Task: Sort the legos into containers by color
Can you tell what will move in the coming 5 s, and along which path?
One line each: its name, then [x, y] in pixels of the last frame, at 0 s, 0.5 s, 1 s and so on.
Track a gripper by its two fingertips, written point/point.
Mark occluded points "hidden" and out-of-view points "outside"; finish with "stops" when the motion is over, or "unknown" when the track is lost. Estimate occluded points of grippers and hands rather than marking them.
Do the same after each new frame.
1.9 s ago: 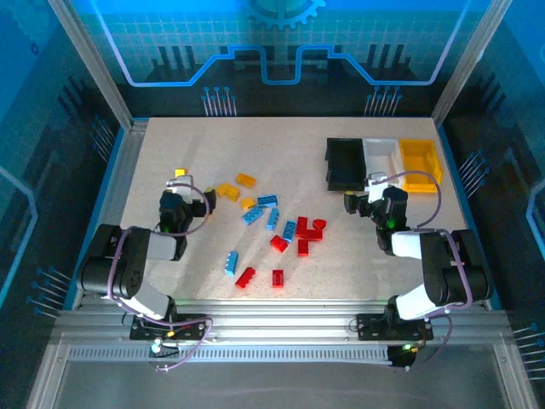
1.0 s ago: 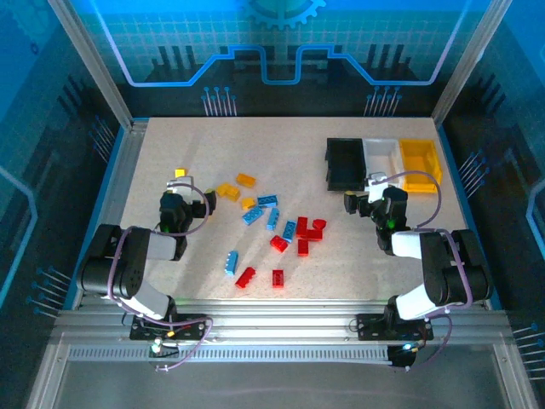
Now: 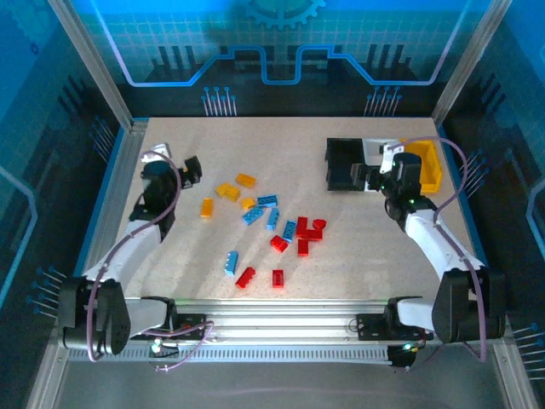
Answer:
black container: [346, 164] [346, 164] [346, 164] [346, 164] [345, 164] [327, 164] [299, 164] [276, 164] stops
white container: [382, 165] [382, 165] [382, 165] [382, 165] [381, 165] [364, 165] [335, 165] [313, 165] stops
yellow container: [421, 166] [421, 166] [421, 166] [421, 166] [419, 166] [401, 166] [373, 167] [350, 167] stops
robot's left gripper: [159, 167]/[190, 159] [167, 187]/[195, 173] [201, 219]/[227, 207] [209, 230]/[234, 217] [200, 235]/[225, 220] [198, 241]/[224, 225] [195, 243]/[222, 229] [197, 242]/[224, 228] [220, 250]/[248, 245] [223, 259]/[250, 259] [199, 259]/[227, 251]
robot's right gripper: [359, 166]/[389, 166] [353, 183]/[383, 189] [342, 200]/[370, 210] [333, 179]/[360, 189] [312, 157]/[337, 164] [276, 158]/[300, 164] [240, 156]/[262, 166] [251, 149]/[275, 154] [299, 212]/[321, 211] [295, 262]/[316, 255] [271, 290]/[293, 273]

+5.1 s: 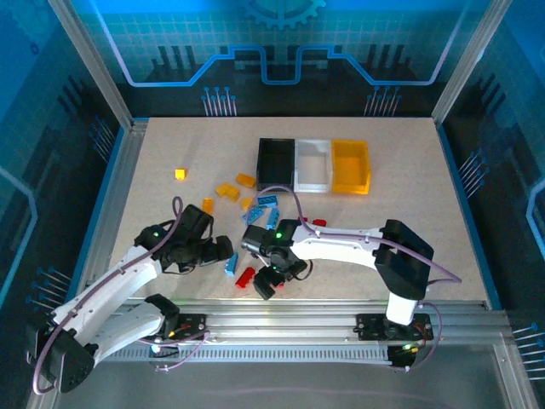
black container: [276, 164] [276, 164] [276, 164] [276, 164] [276, 164] [276, 164] [276, 163] [275, 159] [272, 169] [263, 188] [262, 175]
white container: [313, 165] [313, 165] [313, 165] [313, 165] [313, 165] [313, 165] [312, 165] [311, 163] [310, 172] [301, 190] [299, 181]
yellow container: [350, 167] [350, 167] [350, 167] [350, 167] [350, 167] [350, 167] [350, 167] [349, 167] [350, 174] [341, 191] [339, 186]
red lego brick: [278, 279] [281, 277] [285, 276] [291, 265] [307, 213] [328, 174] [344, 165] [343, 169] [345, 172] hidden hidden
yellow lego brick: [245, 180] [245, 180] [245, 180] [245, 180] [245, 180] [245, 180] [245, 180] [245, 180] [242, 181] [233, 184] [233, 185]
robot's left gripper: [198, 260]/[227, 252] [198, 263]/[227, 253] [199, 261]/[228, 252] [202, 262]/[230, 251] [203, 255]/[232, 243] [208, 244]/[237, 232] [210, 243]/[238, 232] [210, 243]/[238, 232] [220, 240]/[248, 229] [230, 234]/[258, 224] [228, 234]/[255, 225]
robot's right gripper: [269, 292]/[291, 274] [268, 288]/[289, 273] [278, 277]/[293, 269] [285, 277]/[293, 272] [288, 238]/[297, 235] [329, 166]/[337, 168] [339, 162]/[347, 165] [339, 168]/[350, 171] [338, 167]/[354, 170] [321, 206]/[338, 207] [314, 198]/[330, 198]

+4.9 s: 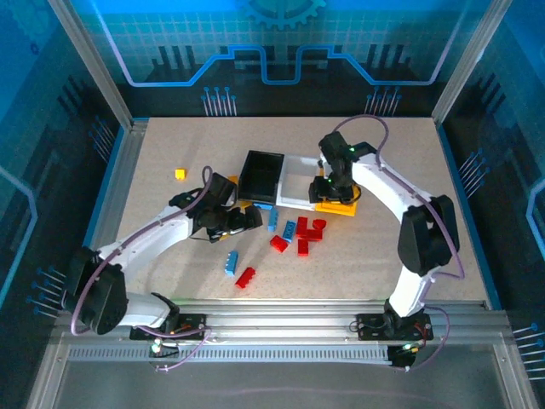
black container: [261, 177] [266, 168] [272, 160] stops
white container: [298, 182] [303, 173] [308, 164] stops
yellow container: [338, 188] [342, 178] [346, 169] stops
red lego brick: [303, 248] [303, 248] [303, 248] [303, 248] [303, 248] hidden [303, 248] [306, 239] [329, 195] [341, 169] [340, 171]
robot's left gripper: [229, 233]/[257, 224] [216, 246]/[243, 236] [208, 251]/[236, 241] [208, 253]/[236, 242] [210, 251]/[237, 240] [210, 252]/[237, 241] [210, 251]/[237, 240] [209, 251]/[237, 240] [212, 249]/[241, 239] [225, 256]/[254, 258] [229, 262]/[253, 265]
robot's right gripper: [315, 201]/[332, 201] [306, 181]/[320, 182] [320, 166]/[328, 167] [319, 162]/[332, 165] [306, 183]/[326, 184] [300, 256]/[319, 252] [292, 253]/[309, 249] [299, 250]/[308, 248] [325, 183]/[334, 184] [338, 170]/[346, 172] [335, 166]/[350, 170]

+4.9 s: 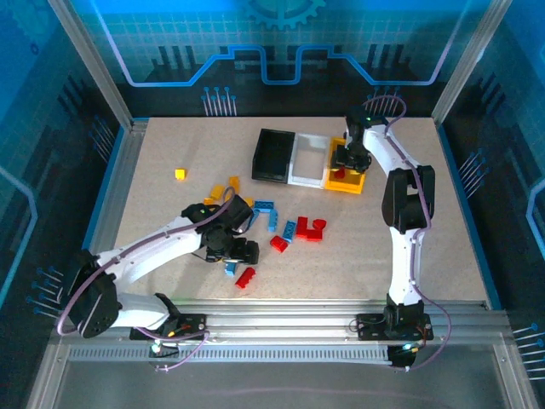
red lego brick: [245, 277] [245, 277] [255, 262] [285, 218] [316, 174] [346, 159] [348, 162] stops
robot's left gripper: [225, 259]/[251, 260] [241, 270]/[260, 278] [244, 275]/[254, 280] [263, 249]/[270, 251] [313, 168]/[320, 167] [344, 156]/[348, 151] [346, 151]/[352, 144] [343, 153]/[350, 147] [279, 165]/[291, 160] [210, 214]/[223, 207] [207, 218]/[221, 212]
robot's right gripper: [335, 169]/[350, 172] [340, 166]/[357, 170] [339, 183]/[356, 188] [348, 184]/[365, 190] [360, 225]/[376, 233] [361, 245]/[376, 255] [362, 247]/[377, 258] [359, 249]/[374, 260] [300, 243]/[317, 241] [274, 235]/[292, 231] [282, 231]/[300, 229]

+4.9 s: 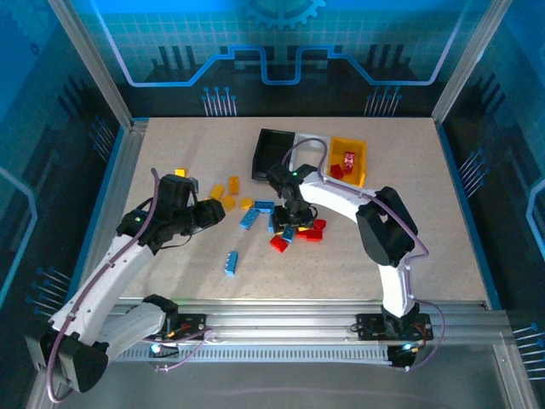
blue lego brick: [289, 231] [290, 231] [291, 232] [292, 232] [292, 232] [294, 227] [298, 203] [302, 179] [304, 159] stops
robot's left gripper: [207, 218]/[221, 212] [204, 221]/[218, 214] [202, 226]/[217, 219] [205, 225]/[220, 218] [202, 226]/[217, 218] [201, 227]/[216, 220] [201, 230]/[216, 222] [199, 233]/[215, 225] [204, 251]/[220, 243] [219, 263]/[235, 257] [226, 266]/[232, 265]
robot's right gripper: [281, 232]/[300, 229] [278, 228]/[295, 226] [284, 229]/[297, 226] [284, 225]/[302, 221] [282, 228]/[295, 224] [285, 229]/[295, 226] [290, 226]/[294, 225] [303, 145]/[307, 145] [302, 157]/[306, 158] [298, 150]/[310, 153] [308, 162]/[322, 165]

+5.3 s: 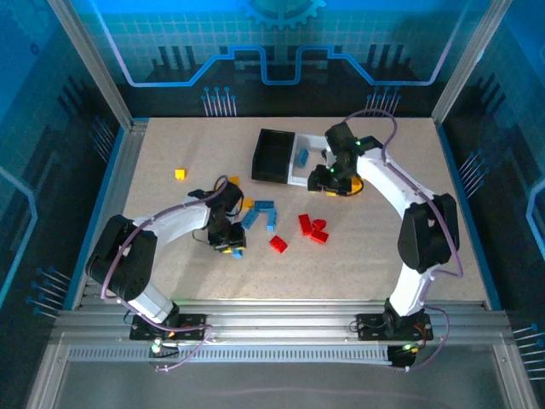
red lego brick: [318, 236] [318, 236] [318, 236] [318, 236] [318, 236] [318, 236] [319, 236] [321, 235] [321, 228] [331, 190] [344, 170]
blue lego brick: [236, 247] [281, 189] [308, 156] [311, 160] [313, 162] stops
robot's left gripper: [234, 250]/[241, 248] [284, 169]/[289, 167] [315, 151]/[319, 148] [314, 155]/[321, 149] [310, 156]/[318, 149] [262, 175]/[274, 167] [234, 211]/[246, 203] [231, 215]/[243, 207] [232, 217]/[244, 208] [232, 218]/[244, 210] [227, 226]/[240, 217]
robot's right gripper: [312, 190]/[326, 192] [327, 217]/[341, 221] [338, 235]/[352, 241] [343, 242]/[358, 249] [336, 248]/[352, 253] [309, 235]/[329, 232] [310, 237]/[327, 227] [314, 238]/[324, 231] [315, 235]/[322, 230] [326, 171]/[334, 172] [338, 166]/[346, 171]

